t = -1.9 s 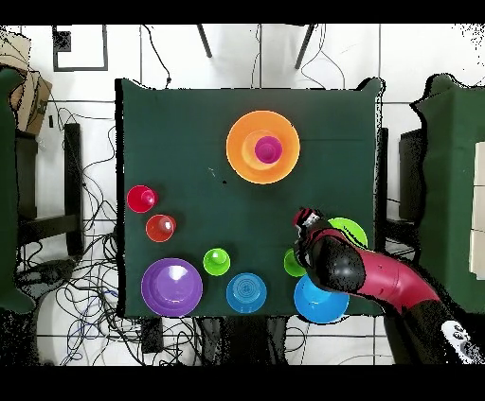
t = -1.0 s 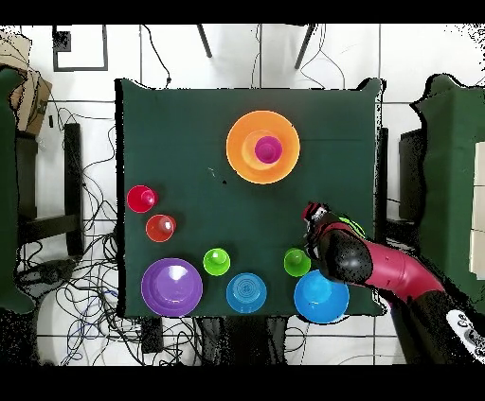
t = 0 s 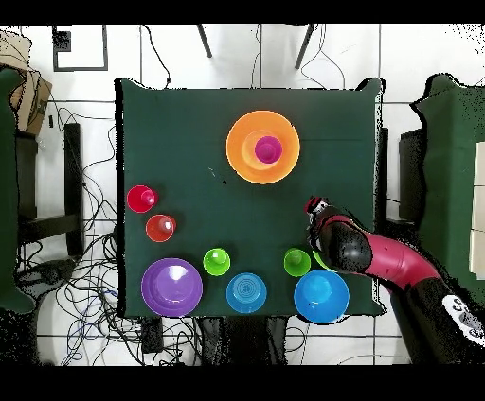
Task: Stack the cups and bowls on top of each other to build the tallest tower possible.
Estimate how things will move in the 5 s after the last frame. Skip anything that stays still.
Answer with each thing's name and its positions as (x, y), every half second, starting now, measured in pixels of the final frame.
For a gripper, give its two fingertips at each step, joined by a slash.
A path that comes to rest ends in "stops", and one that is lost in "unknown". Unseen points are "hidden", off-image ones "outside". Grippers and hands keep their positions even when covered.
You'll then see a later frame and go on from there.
gripper: (316, 197)/(326, 206) (316, 198)/(326, 207) (315, 200)/(324, 209) (317, 202)/(327, 210) (324, 202)/(334, 211) (329, 205)/(338, 214) (327, 204)/(337, 213) (320, 205)/(330, 213) (310, 211)/(321, 219) (304, 232)/(315, 240) (311, 248)/(321, 257)

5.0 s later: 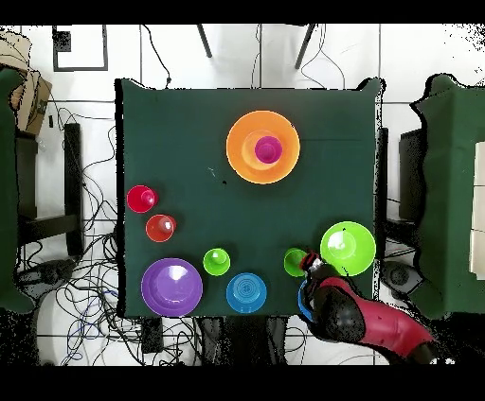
gripper: (314, 250)/(324, 259) (317, 248)/(327, 256) (305, 244)/(316, 252) (302, 243)/(313, 251) (309, 244)/(320, 252) (316, 243)/(327, 251) (312, 243)/(323, 250) (310, 241)/(321, 248) (313, 239)/(324, 246) (322, 232)/(333, 239) (323, 225)/(334, 231)

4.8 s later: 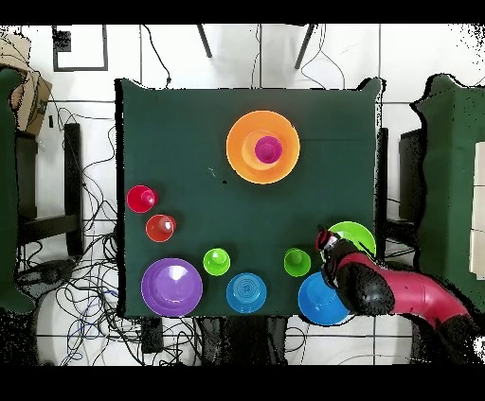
green bowl: (348, 249) (349, 247) (350, 246) (352, 245) (355, 245) (359, 243) (359, 236) (350, 225) (346, 219) (348, 211) (333, 199)
gripper: (324, 227)/(335, 233) (319, 222)/(331, 228) (316, 224)/(328, 230) (322, 232)/(327, 234) (325, 233)/(330, 235) (337, 234)/(339, 234) (345, 222)/(345, 222) (333, 214)/(333, 214) (325, 206)/(325, 206) (333, 203)/(333, 203) (311, 189)/(311, 189)

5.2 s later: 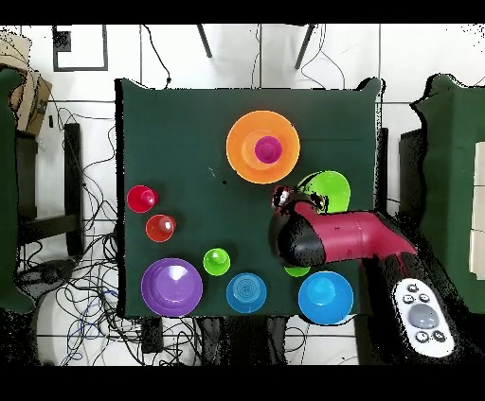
green bowl: (326, 195) (318, 194) (330, 199) (333, 195) (334, 182) (334, 172) (316, 158) (303, 148) (305, 147) (304, 145) (299, 142)
gripper: (300, 186)/(300, 186) (293, 186)/(293, 186) (305, 187)/(305, 187) (308, 182)/(308, 182) (308, 165)/(308, 165) (314, 157)/(314, 157) (290, 140)/(290, 140) (275, 128)/(275, 128) (280, 132)/(280, 132) (278, 128)/(278, 128) (275, 125)/(275, 125)

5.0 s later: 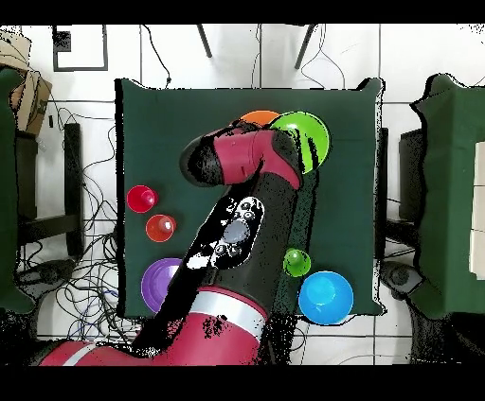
green bowl: (299, 142) (302, 144) (303, 143) (302, 143) (299, 144) (292, 146) (282, 149) (282, 150) (291, 150) stops
gripper: (275, 125)/(275, 125) (279, 126)/(279, 126) (279, 125)/(279, 125) (279, 124)/(279, 124) (278, 124)/(278, 124) (271, 128)/(271, 128) (262, 130)/(262, 130) (259, 131)/(259, 131) (271, 132)/(271, 132) stops

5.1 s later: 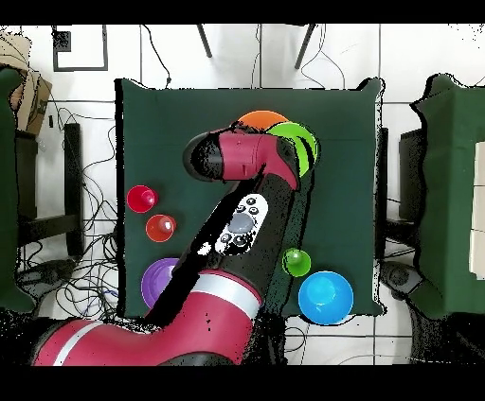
green bowl: (289, 151) (288, 150) (285, 148) (276, 142) (274, 135) (277, 128) (277, 128) (274, 138) (272, 135) (271, 137) (268, 143)
gripper: (269, 132)/(269, 132) (269, 132)/(269, 132) (267, 130)/(267, 130) (258, 123)/(258, 123) (251, 116)/(265, 123) (251, 115)/(264, 122) (254, 115)/(260, 119) (257, 114)/(257, 114) (255, 111)/(255, 111) (254, 112)/(254, 112) (252, 120)/(252, 120)

